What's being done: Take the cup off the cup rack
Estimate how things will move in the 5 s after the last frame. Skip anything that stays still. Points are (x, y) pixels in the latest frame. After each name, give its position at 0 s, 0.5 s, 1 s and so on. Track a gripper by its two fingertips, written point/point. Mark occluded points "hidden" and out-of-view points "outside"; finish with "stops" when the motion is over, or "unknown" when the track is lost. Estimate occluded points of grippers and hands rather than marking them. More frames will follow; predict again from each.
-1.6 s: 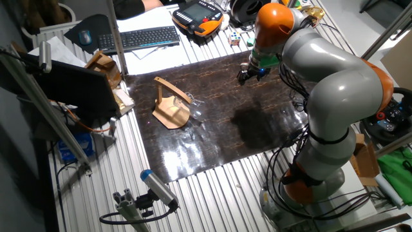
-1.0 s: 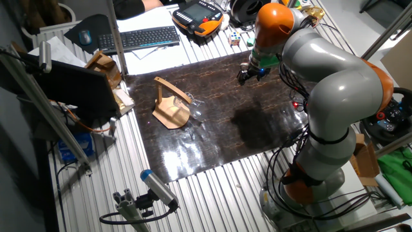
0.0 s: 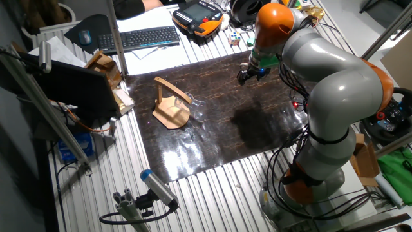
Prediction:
gripper: (240, 84)/(256, 79) (242, 85)/(253, 80) (246, 84)/(249, 82) (248, 83)/(248, 83) (248, 83)/(248, 83) (248, 83)/(248, 83) (247, 84)/(247, 84) (247, 84)/(247, 84) (246, 84)/(246, 84) (236, 89)/(236, 89) (225, 94)/(225, 94)

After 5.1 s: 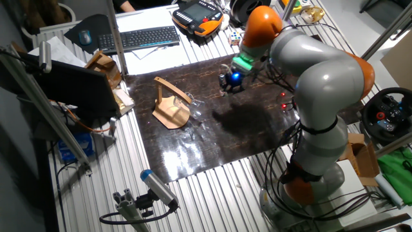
gripper: (221, 95)/(221, 95) (219, 96)/(219, 96) (219, 96)/(219, 96) (218, 97)/(219, 97) (212, 97)/(217, 103) (210, 99)/(214, 106) (208, 100)/(212, 107) (208, 99)/(211, 106) (207, 98)/(212, 106) (207, 98)/(213, 107) (205, 98)/(209, 108)

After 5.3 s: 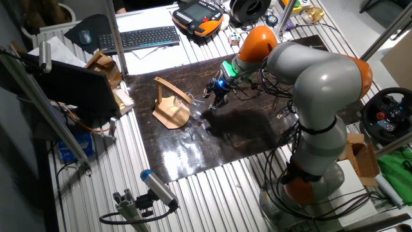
wooden cup rack: (171, 106) (171, 106) (171, 106) (171, 106) (166, 112) (165, 114) (166, 113) stops
gripper: (204, 98)/(209, 107) (200, 99)/(204, 108) (199, 99)/(202, 107) (199, 101)/(200, 106) (199, 103)/(199, 104) (199, 104)/(199, 104) (198, 104)/(198, 104) (198, 102)/(198, 103) stops

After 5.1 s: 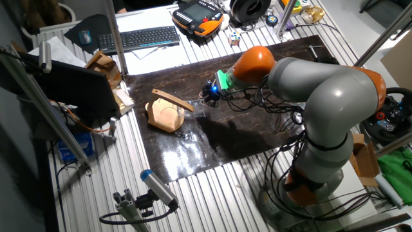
clear plastic cup: (191, 108) (193, 108) (196, 107) (198, 106) (200, 105) (207, 103) (214, 102) (220, 101) (223, 101) (227, 101) (228, 101)
wooden cup rack: (167, 111) (169, 108) (178, 106) stops
gripper: (200, 99)/(200, 100) (202, 99)/(202, 99) (203, 99)/(203, 99) (204, 97)/(204, 98) (207, 95)/(207, 95) (211, 91)/(212, 91) (215, 90)/(216, 90) (221, 88)/(221, 88) (224, 87)/(224, 87) stops

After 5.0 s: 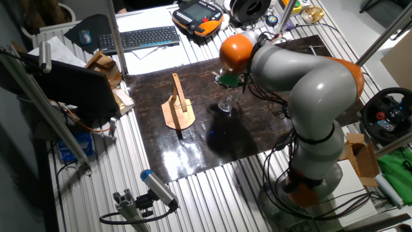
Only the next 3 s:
gripper: (224, 87)/(225, 87) (221, 87)/(222, 87) (219, 88)/(220, 88) (218, 88)/(220, 89) (216, 88)/(218, 89) stops

